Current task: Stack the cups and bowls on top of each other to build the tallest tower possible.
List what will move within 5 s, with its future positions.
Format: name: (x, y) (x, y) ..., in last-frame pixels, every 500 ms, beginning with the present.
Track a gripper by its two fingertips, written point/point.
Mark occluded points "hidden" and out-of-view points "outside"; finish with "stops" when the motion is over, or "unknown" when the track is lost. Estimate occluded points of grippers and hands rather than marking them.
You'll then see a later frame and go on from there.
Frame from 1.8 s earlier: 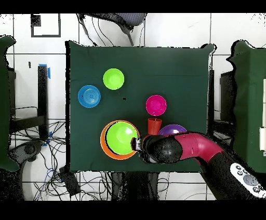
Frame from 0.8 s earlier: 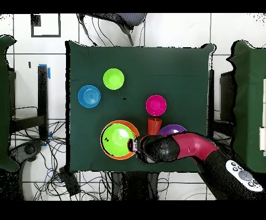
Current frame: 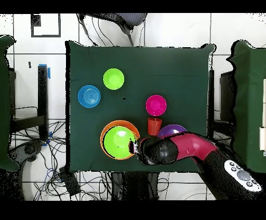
large green bowl: (120, 142) (122, 146) (121, 148) (120, 148) (122, 149) (128, 152) stops
gripper: (135, 145)/(135, 145) (137, 147)/(137, 147) (135, 148)/(137, 148) (133, 150)/(141, 149) (136, 150)/(143, 148) (153, 151)/(162, 150) (166, 153)/(175, 154) (159, 154)/(168, 154) (150, 154)/(159, 152) (148, 151)/(157, 149) (144, 147)/(153, 146)

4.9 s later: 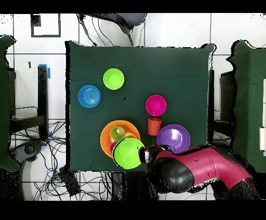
gripper: (145, 148)/(154, 146) (140, 147)/(150, 145) (133, 146)/(142, 143) (125, 148)/(133, 144) (117, 151)/(125, 148) (118, 154)/(126, 152) (121, 155)/(129, 153) (122, 156)/(130, 154) (122, 158)/(130, 156) (124, 159)/(131, 157) (129, 159)/(129, 159)

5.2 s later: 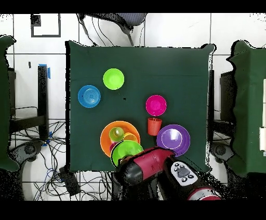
large green bowl: (128, 156) (128, 155) (128, 155) (133, 145) (132, 143) (131, 143) (131, 143) (130, 143) (130, 140) (129, 135) (125, 132)
gripper: (129, 159)/(129, 159) (130, 158)/(130, 158) (129, 144)/(129, 144) (125, 135)/(125, 135) (122, 136)/(122, 136) (122, 138)/(122, 138) (122, 139)/(122, 139) (122, 138)/(122, 138) (122, 132)/(122, 132) (118, 128)/(118, 128) (113, 128)/(113, 128)

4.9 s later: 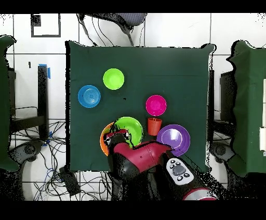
large green bowl: (127, 132) (119, 131) (117, 134) (117, 135) (117, 136) (117, 137) (118, 138) (118, 138) (119, 139) (119, 141) (120, 142)
large orange bowl: (120, 141) (119, 141) (118, 143) (118, 143) (118, 144) (118, 144) (119, 145) (119, 146) stops
gripper: (114, 126)/(114, 126) (112, 135)/(112, 135) (112, 139)/(112, 139) (112, 140)/(112, 140) (112, 140)/(112, 140) (113, 141)/(113, 141) (114, 144)/(114, 144) (114, 144)/(114, 144) (115, 145)/(115, 145) (118, 149)/(118, 149) (119, 150)/(119, 150)

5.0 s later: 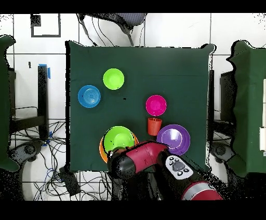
large green bowl: (120, 142) (120, 142) (120, 142) (120, 143) (121, 144) (121, 144) (121, 145) (121, 145) (122, 146) (123, 148) (124, 150)
large orange bowl: (119, 147) (119, 147) (119, 148) (119, 148) (119, 148) (119, 149) (119, 149) (119, 149) (120, 150) (121, 152) (121, 153)
brown towel: hidden hidden hidden hidden (21, 66) (51, 76) (55, 77) stops
gripper: (119, 150)/(119, 150) (119, 151)/(119, 151) (120, 151)/(120, 151) (120, 153)/(120, 153) (122, 153)/(122, 153) (122, 154)/(122, 154) (123, 154)/(123, 154) (123, 154)/(123, 154) (123, 155)/(123, 155) (124, 157)/(124, 157) (124, 160)/(124, 160)

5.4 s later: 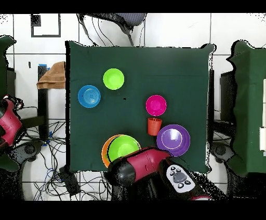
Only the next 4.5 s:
large green bowl: (124, 151) (127, 154) (128, 156) stops
brown towel: (55, 77) (55, 77) (55, 77) (55, 77) (55, 60) hidden hidden hidden hidden hidden
gripper: (125, 163)/(125, 163) (126, 166)/(126, 166) (125, 167)/(125, 167) (123, 167)/(123, 167) (127, 165)/(127, 165) (133, 163)/(133, 163) (138, 159)/(138, 159) (149, 157)/(149, 157) (148, 142)/(148, 142) (147, 122)/(147, 122)

